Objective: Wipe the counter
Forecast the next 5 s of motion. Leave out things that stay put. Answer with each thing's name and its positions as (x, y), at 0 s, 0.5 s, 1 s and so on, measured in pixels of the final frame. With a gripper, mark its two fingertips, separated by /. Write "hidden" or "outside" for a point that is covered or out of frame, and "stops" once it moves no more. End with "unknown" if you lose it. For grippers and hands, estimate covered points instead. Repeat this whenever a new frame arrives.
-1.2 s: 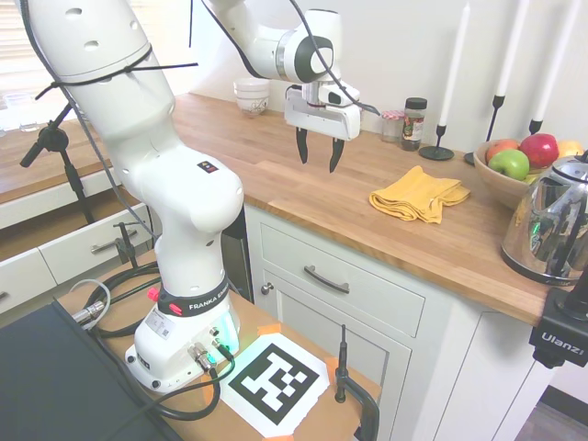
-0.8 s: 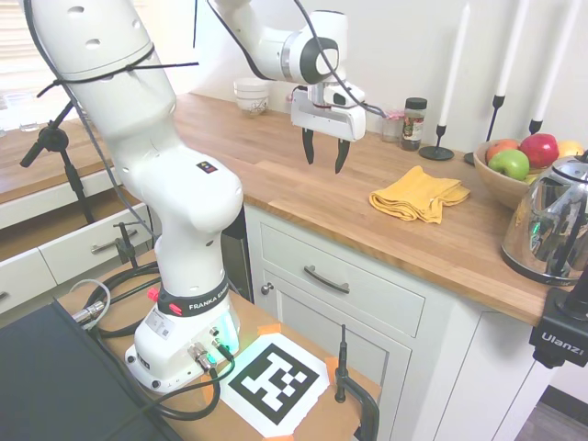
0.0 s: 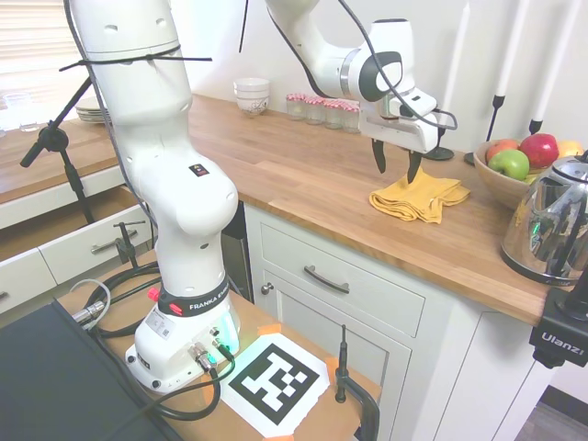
yellow cloth: (419, 196) (419, 196) (420, 197) (420, 197) (418, 195) (417, 193) (412, 191) (374, 179) (328, 164) (297, 161) (297, 161)
gripper: (410, 178)/(385, 169) (438, 198)/(413, 187) (439, 200)/(413, 189) (438, 200)/(412, 189) (431, 198)/(411, 189) (424, 195)/(412, 189) (417, 191)/(414, 190) (378, 175)/(376, 174) (332, 160)/(329, 160) (297, 157)/(295, 157) (299, 157)/(297, 156)

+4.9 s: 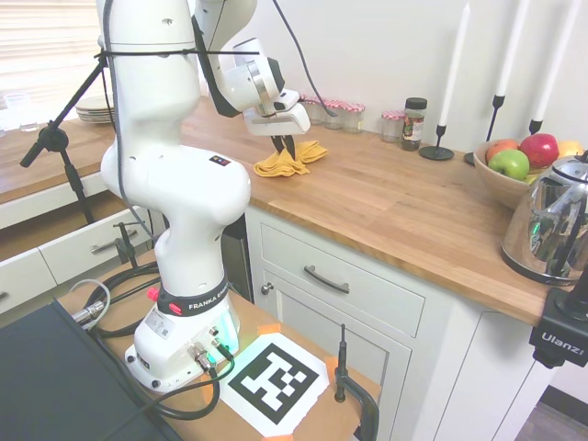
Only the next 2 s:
yellow cloth: (289, 160) (326, 164) (379, 180) (415, 195) (427, 201)
gripper: (294, 156)/(292, 156) (330, 161)/(328, 160) (386, 177)/(384, 177) (422, 195)/(419, 194) (430, 200)/(428, 199)

